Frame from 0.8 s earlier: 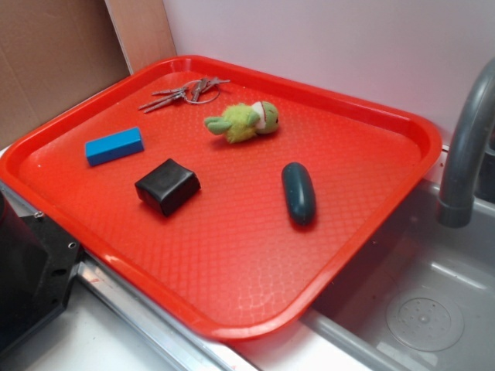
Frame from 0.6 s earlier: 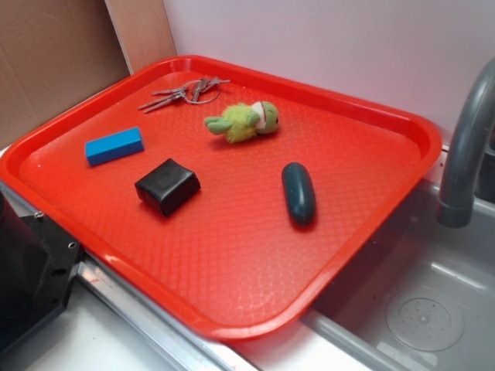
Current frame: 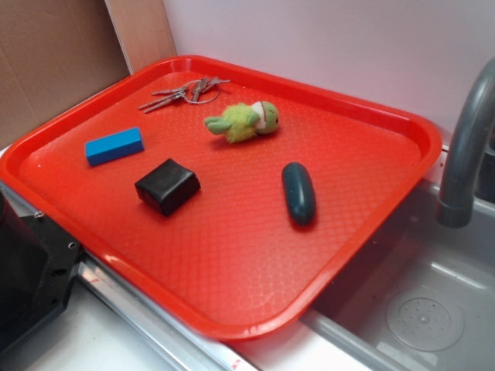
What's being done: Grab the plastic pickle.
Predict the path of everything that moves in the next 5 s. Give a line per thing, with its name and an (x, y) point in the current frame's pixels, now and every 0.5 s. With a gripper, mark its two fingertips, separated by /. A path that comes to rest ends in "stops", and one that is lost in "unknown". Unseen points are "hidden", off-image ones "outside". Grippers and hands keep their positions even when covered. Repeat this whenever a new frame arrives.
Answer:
dark green plastic pickle: (299, 193) (299, 193) (299, 193) (299, 193) (299, 193) (299, 193) (299, 193) (299, 193) (299, 193) (293, 195) (284, 196)
robot's right gripper: outside outside outside (248, 8)/(316, 23) (188, 25)/(258, 18) (301, 34)/(381, 17) (306, 76)/(382, 75) (246, 92)/(318, 92) (266, 139)/(331, 150) (266, 172)/(326, 190) (275, 193)/(315, 205)

